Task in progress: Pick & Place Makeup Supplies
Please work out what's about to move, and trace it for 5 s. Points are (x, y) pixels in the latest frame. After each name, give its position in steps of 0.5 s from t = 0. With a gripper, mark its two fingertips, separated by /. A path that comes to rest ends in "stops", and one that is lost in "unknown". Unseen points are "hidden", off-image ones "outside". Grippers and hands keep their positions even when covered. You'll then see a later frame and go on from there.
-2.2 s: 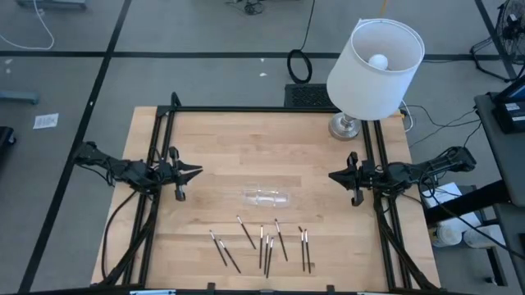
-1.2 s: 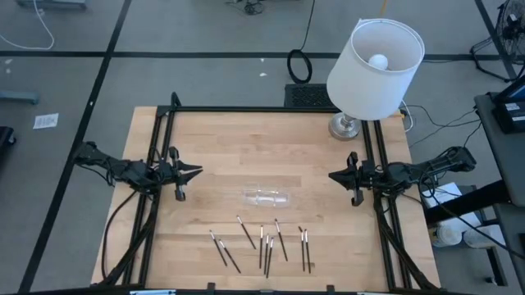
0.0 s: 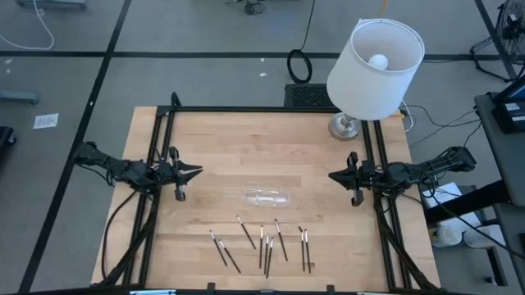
robot's right gripper: (328, 178)/(328, 178) (328, 178)/(328, 178) (328, 178)/(328, 178) (328, 178)/(328, 178) (328, 178)/(328, 178) (328, 178)/(328, 178) (328, 178)/(328, 178) (328, 178)/(328, 178) (329, 176)/(329, 176) (328, 174)/(328, 174) (312, 189)/(312, 189)

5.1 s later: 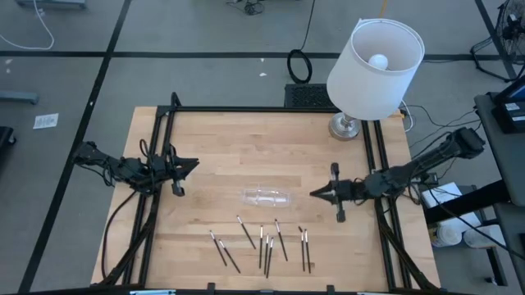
robot's right gripper: (309, 196)/(309, 196) (305, 216)/(305, 216) (289, 231)/(289, 231) (275, 220)/(275, 220) (307, 228)/(307, 228) (308, 241)/(308, 241) (308, 244)/(314, 239) (306, 245)/(314, 239) (305, 240)/(313, 235) (308, 236)/(316, 230) (314, 236)/(321, 230)

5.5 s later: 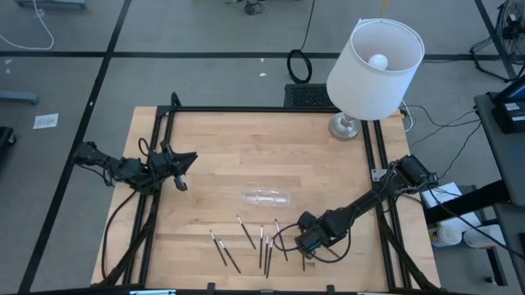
robot's right gripper: (318, 234)/(319, 233) (318, 234)/(319, 233) (315, 238)/(317, 233) (317, 240)/(320, 234) (320, 241)/(323, 235) (324, 240)/(327, 236) (324, 238)/(324, 238) (317, 236)/(317, 236) (316, 236)/(316, 236) (314, 234)/(314, 234) (310, 245)/(310, 245)

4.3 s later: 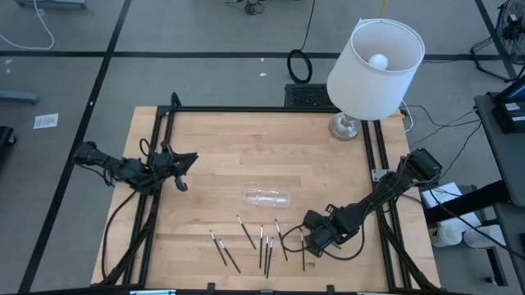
thin black makeup brush: (322, 237) (318, 246) (316, 251) hidden hidden hidden hidden hidden hidden (313, 256) (315, 252)
robot's right gripper: (315, 235)/(315, 235) (313, 234)/(313, 234) (313, 252)/(313, 252) (302, 253)/(304, 248) (310, 256)/(313, 247) (314, 252)/(316, 246) (313, 249)/(315, 244) (310, 246)/(312, 241) (311, 246)/(311, 244) (312, 242)/(312, 241) (309, 234)/(309, 234)

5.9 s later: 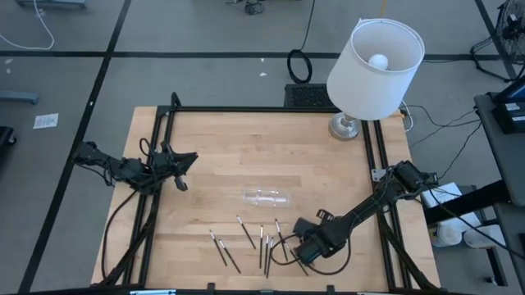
robot's right gripper: (307, 235)/(307, 235) (304, 232)/(308, 225) (306, 235)/(309, 229) (311, 233)/(315, 228) (312, 231)/(313, 230) (312, 230)/(312, 230) (309, 225)/(309, 225) (308, 226)/(308, 226) (293, 252)/(294, 245) (301, 266)/(301, 254) (306, 261)/(306, 254)

